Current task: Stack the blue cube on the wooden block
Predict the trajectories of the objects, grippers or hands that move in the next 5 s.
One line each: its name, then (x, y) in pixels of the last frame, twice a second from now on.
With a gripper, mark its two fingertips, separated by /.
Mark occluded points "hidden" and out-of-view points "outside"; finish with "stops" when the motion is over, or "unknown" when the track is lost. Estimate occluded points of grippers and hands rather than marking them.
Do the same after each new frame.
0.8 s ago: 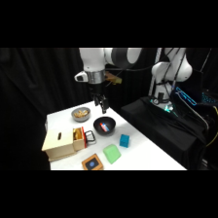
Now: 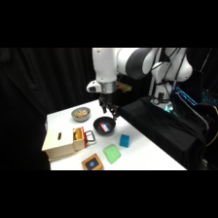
blue cube: (124, 141) (124, 141) (124, 141) (124, 141) (124, 141) (124, 141) (124, 141) (125, 140) (125, 138) (123, 133) (118, 132)
gripper: (105, 112)/(115, 120) (109, 119)/(121, 124) (114, 126)/(126, 131) (114, 131)/(127, 136) (116, 135)/(129, 139) (118, 137)/(131, 141) (120, 140)/(130, 143) (121, 141)/(128, 143) (123, 137)/(129, 140) (120, 131)/(127, 134) (117, 129)/(123, 133)

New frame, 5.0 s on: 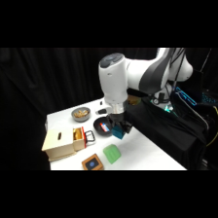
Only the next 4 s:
blue cube: (118, 132) (110, 139) (103, 146) (97, 153) (91, 159) (91, 161) stops
gripper: (117, 129)/(123, 133) (109, 136)/(115, 141) (98, 144)/(103, 151) (92, 149)/(96, 156) (90, 154)/(94, 161) (91, 157)/(94, 165) (89, 154)/(96, 168) (88, 148)/(95, 164) (86, 139)/(93, 155)

